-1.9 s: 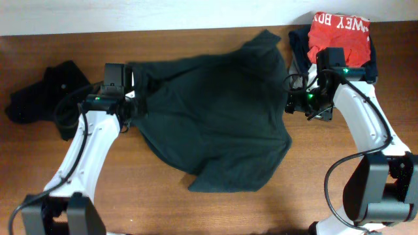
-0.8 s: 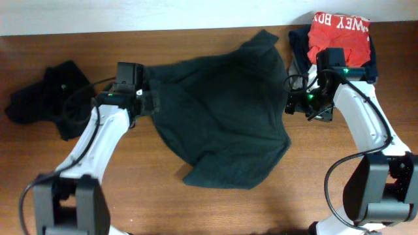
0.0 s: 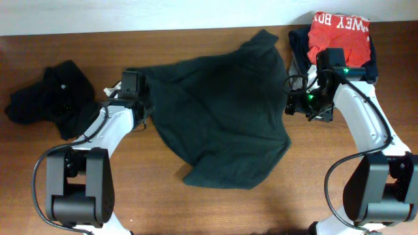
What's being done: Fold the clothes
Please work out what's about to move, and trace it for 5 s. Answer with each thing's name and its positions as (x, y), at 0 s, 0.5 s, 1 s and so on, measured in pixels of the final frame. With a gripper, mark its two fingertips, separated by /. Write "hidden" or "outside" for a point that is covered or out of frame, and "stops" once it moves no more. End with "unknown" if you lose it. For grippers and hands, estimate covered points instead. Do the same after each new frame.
dark green t-shirt: (223, 112) (223, 112) (219, 111) (214, 113) (208, 116) (202, 119) (202, 119) (202, 119) (212, 116) (225, 114) (226, 115)
robot's left gripper: (132, 115)/(141, 106) (133, 113)/(133, 113) (112, 98)/(112, 98) (70, 107)/(70, 107) (53, 88)/(53, 87) (61, 110)/(94, 91) (102, 122)/(133, 112) (103, 113)/(134, 103) (104, 115)/(136, 106) (105, 116)/(137, 106) (125, 117)/(155, 120)
robot's right gripper: (286, 111)/(310, 116) (286, 111)/(310, 116) (286, 111)/(310, 116) (286, 111)/(310, 116) (286, 111)/(310, 116) (286, 112)/(310, 117) (287, 115)/(296, 117) (260, 139)/(262, 139) (259, 143)/(264, 143) (293, 128)/(296, 130) (282, 106)/(299, 110)

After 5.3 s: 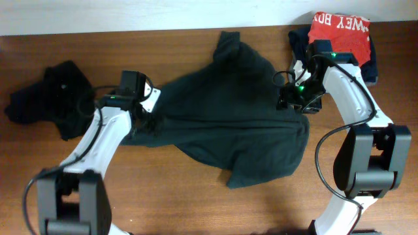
dark green t-shirt: (227, 115) (227, 115) (229, 110) (227, 106) stops
robot's left gripper: (135, 120)/(158, 127) (147, 133)/(153, 136) (149, 104)/(149, 104) (145, 80)/(145, 80) (130, 107)/(153, 113) (126, 129)/(140, 131) (116, 134)/(131, 136) (119, 130)/(132, 131) (125, 135)/(125, 135) (102, 94)/(102, 94) (109, 100)/(109, 100)

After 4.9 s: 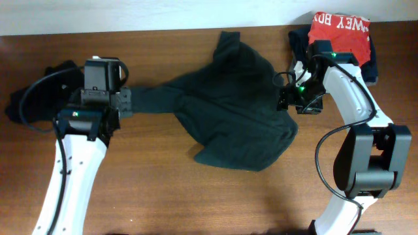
dark green t-shirt: (227, 106) (225, 107) (225, 107) (225, 107) (225, 107) (225, 107) (225, 107) (225, 107) (225, 107) (225, 107) (214, 104)
robot's left gripper: (107, 96)/(107, 96) (105, 97)/(105, 97) (121, 94)/(121, 94) (97, 91)/(128, 89) (97, 114)/(112, 106) (103, 110)/(115, 102) (106, 106)/(116, 100) (107, 104)/(114, 100) (108, 104)/(114, 101) (112, 103)/(112, 103) (80, 70)/(80, 70)

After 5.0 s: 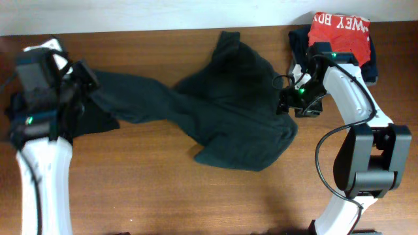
dark green t-shirt: (214, 104) (214, 106) (214, 106) (214, 106) (214, 107) (213, 111) (215, 116) (215, 117) (212, 121) (208, 125) (208, 125)
robot's left gripper: (80, 70)/(80, 70) (81, 80)/(81, 80) (78, 77)/(78, 77) (79, 80)/(79, 80) (80, 82)/(80, 82) (84, 103)/(84, 103) (80, 114)/(80, 114) (111, 159)/(111, 159) (130, 187)/(130, 187) (124, 200)/(144, 186) (112, 133)/(133, 124)
robot's right gripper: (277, 113)/(295, 115) (274, 121)/(293, 123) (245, 147)/(265, 145) (269, 149)/(285, 153) (272, 155)/(285, 160) (282, 151)/(282, 151) (313, 124)/(313, 124) (313, 123)/(314, 123) (313, 122)/(314, 122) (311, 120)/(317, 123) (309, 118)/(318, 122)

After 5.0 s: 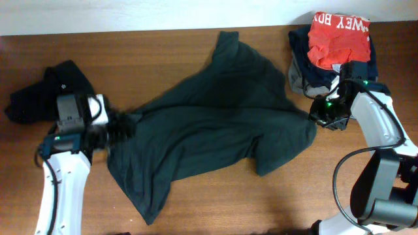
dark green t-shirt: (208, 125) (208, 125) (208, 125) (208, 125) (207, 125) (201, 121) (196, 119) (190, 118) (190, 118) (190, 118) (193, 117)
robot's left gripper: (112, 133)/(133, 124) (131, 102)/(151, 105) (131, 107)/(142, 110) (136, 115)/(144, 117) (129, 106)/(129, 106) (107, 63)/(107, 63) (68, 67)/(68, 67) (71, 74)/(102, 66) (115, 81)/(145, 77) stops
robot's right gripper: (309, 118)/(318, 122) (305, 117)/(315, 121) (305, 117)/(315, 122) (305, 117)/(315, 122) (305, 117)/(315, 122) (305, 117)/(315, 121) (305, 115)/(315, 119) (296, 85)/(312, 89) (261, 55)/(278, 54) (259, 70)/(272, 69) (270, 68)/(271, 68)

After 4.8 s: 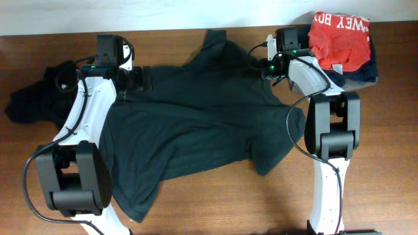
dark green t-shirt: (190, 118) (198, 114) stops
robot's left gripper: (117, 82)/(147, 79) (117, 82)/(147, 78) (108, 78)/(138, 73) (84, 57)/(113, 49) (105, 68)/(121, 64) (106, 72)/(119, 70) (111, 68)/(112, 67) (106, 67)/(106, 67) (104, 64)/(104, 64) (104, 68)/(104, 68) (104, 69)/(104, 69)
robot's right gripper: (263, 70)/(268, 70) (292, 52)/(296, 52) (290, 50)/(311, 50) (258, 29)/(279, 26) (250, 30)/(269, 26) (250, 33)/(269, 29) (250, 34)/(269, 31) (249, 33)/(267, 30) (241, 42)/(258, 38) (240, 39)/(256, 36) (234, 44)/(249, 42)

